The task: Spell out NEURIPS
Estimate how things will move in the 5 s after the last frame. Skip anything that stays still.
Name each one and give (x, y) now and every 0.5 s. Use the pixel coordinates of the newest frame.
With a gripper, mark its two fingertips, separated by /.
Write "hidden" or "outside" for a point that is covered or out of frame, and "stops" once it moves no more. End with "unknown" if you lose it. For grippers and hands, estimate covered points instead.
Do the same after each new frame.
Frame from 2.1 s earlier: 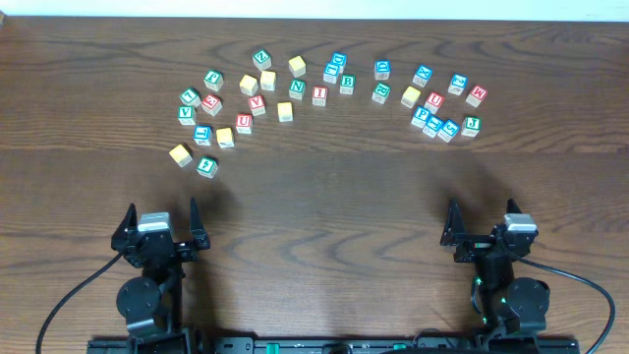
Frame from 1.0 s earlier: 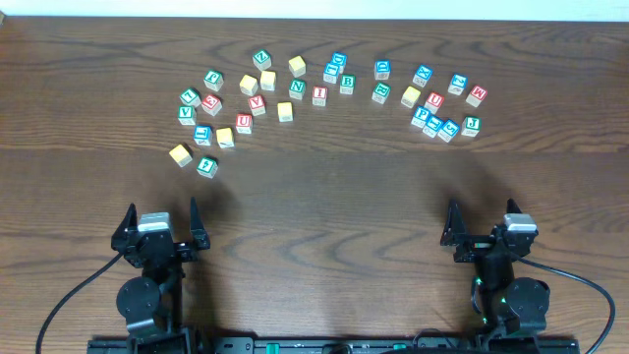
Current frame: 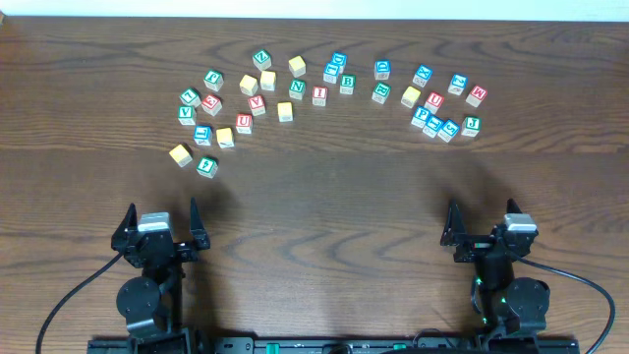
robot's left gripper: (137, 204)/(192, 201) (137, 204)/(192, 201) (138, 204)/(192, 201) (140, 205)/(194, 202) (126, 170)/(183, 167) (129, 121)/(184, 119) (122, 102)/(176, 93) (132, 110)/(181, 95) (166, 127)/(209, 108) (190, 112)/(235, 103) (194, 79)/(246, 75)
robot's right gripper: (454, 200)/(507, 200) (454, 200)/(507, 200) (454, 200)/(507, 200) (454, 200)/(507, 200) (454, 200)/(507, 200) (454, 200)/(507, 200) (454, 200)/(507, 200) (454, 200)/(507, 200) (455, 200)/(507, 200) (470, 192)/(526, 197) (474, 156)/(539, 153)

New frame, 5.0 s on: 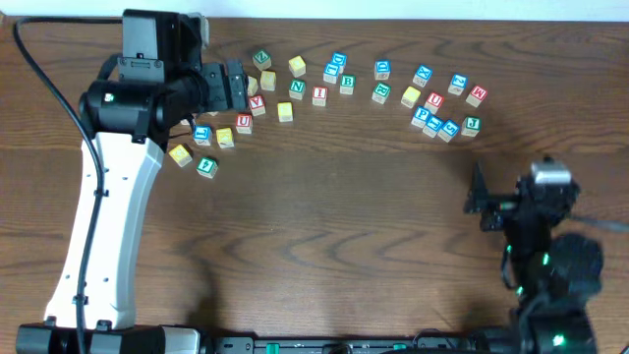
robot's left gripper: (194, 79)/(246, 75) (201, 49)/(255, 46) (237, 42)/(286, 41) (277, 51)/(315, 54) (284, 73)/(315, 76) (289, 67)/(313, 69) (290, 80)/(313, 82) (293, 86)/(314, 88) (295, 89)/(312, 91) (298, 90)/(309, 91) (297, 84)/(308, 85)
robot's right gripper: (474, 156)/(539, 153) (454, 108)/(514, 97) (444, 106)/(498, 97) (442, 102)/(497, 92) stops

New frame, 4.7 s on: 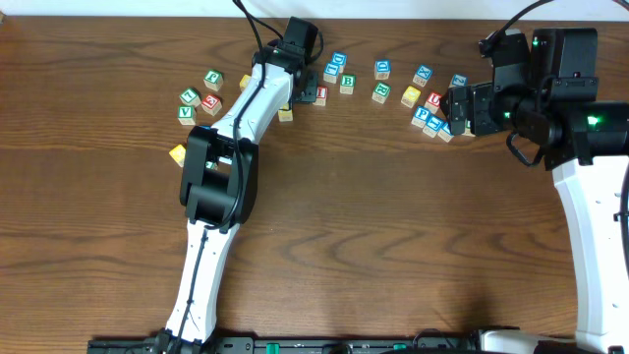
robot's left gripper: (298, 90)/(309, 91) (293, 77)/(305, 78) (280, 120)/(293, 119) (299, 154)/(312, 153) (311, 159)/(323, 159) (312, 157)/(324, 157) (311, 157)/(324, 157) (309, 157)/(326, 156) (287, 125)/(308, 124) (215, 81)/(249, 75) (199, 85)/(236, 78)
robot's right gripper: (442, 100)/(497, 90) (442, 101)/(497, 90) (442, 102)/(496, 92) (442, 102)/(496, 92) (442, 102)/(496, 92) (442, 102)/(496, 92) (442, 102)/(496, 92) (442, 102)/(496, 92) (440, 98)/(494, 87) (435, 88)/(487, 83) (428, 63)/(480, 63)

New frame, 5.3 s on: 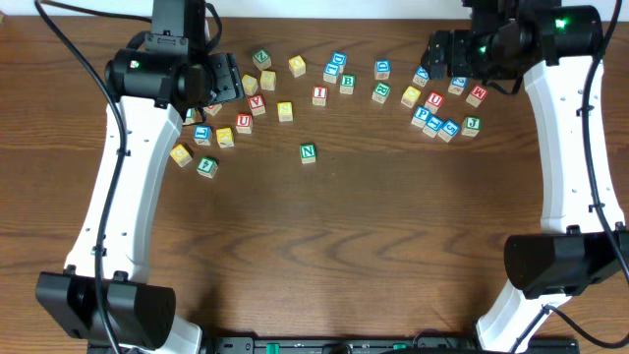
robot's left gripper: (198, 85)/(237, 78) (198, 86)/(237, 78) (198, 87)/(236, 79) (199, 87)/(237, 79) (198, 82)/(235, 75) (216, 84)/(245, 71) (203, 95)/(224, 79) (207, 107)/(227, 91) (208, 107)/(227, 92) (214, 108)/(226, 98) (215, 105)/(224, 98)
robot's right gripper: (423, 61)/(472, 62) (427, 51)/(475, 54) (427, 53)/(469, 59) (397, 48)/(438, 51) (386, 57)/(427, 59) (388, 68)/(429, 70) (388, 74)/(431, 75) stops

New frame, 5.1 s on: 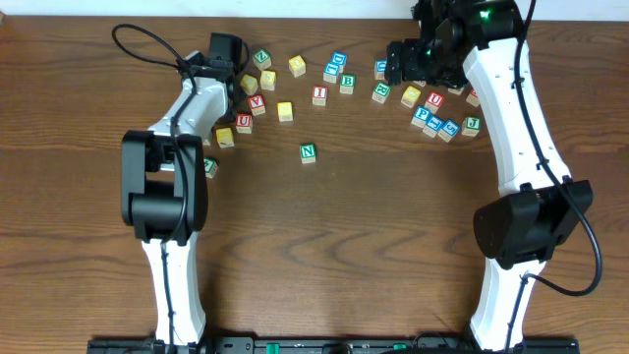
robot's left gripper: (214, 103)/(224, 97) (240, 88)/(252, 84) (314, 129)/(327, 129) (323, 142)/(335, 141) (326, 149)/(338, 148) (324, 156)/(339, 155) (324, 156)/(341, 154) (327, 130)/(346, 129) (310, 97)/(331, 97) (274, 84)/(294, 83) (239, 84)/(259, 83)
robot's right gripper: (387, 74)/(432, 76) (392, 70)/(440, 70) (445, 62)/(494, 70) (446, 64)/(495, 72) (446, 65)/(495, 73) (445, 67)/(494, 75) (445, 67)/(494, 75) (445, 67)/(494, 75) (439, 68)/(488, 75) (429, 69)/(477, 75) (402, 67)/(449, 69)

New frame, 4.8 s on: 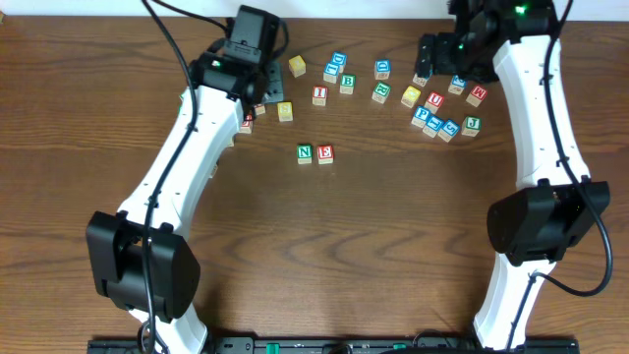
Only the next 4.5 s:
robot's left gripper: (250, 83)/(271, 81) (231, 96)/(250, 95) (231, 111)/(253, 113) (238, 111)/(259, 113) (242, 120)/(262, 122) (246, 120)/(258, 121) (245, 109)/(256, 109) (311, 125)/(322, 126) (357, 142)/(369, 144) (347, 153)/(364, 155)
robot's right gripper: (416, 67)/(464, 71) (397, 71)/(444, 72) (397, 71)/(444, 72) (397, 72)/(444, 73) (398, 72)/(445, 73) (398, 72)/(446, 73) (398, 72)/(447, 73) (414, 70)/(463, 72) (455, 74)/(505, 81) (455, 78)/(506, 86)

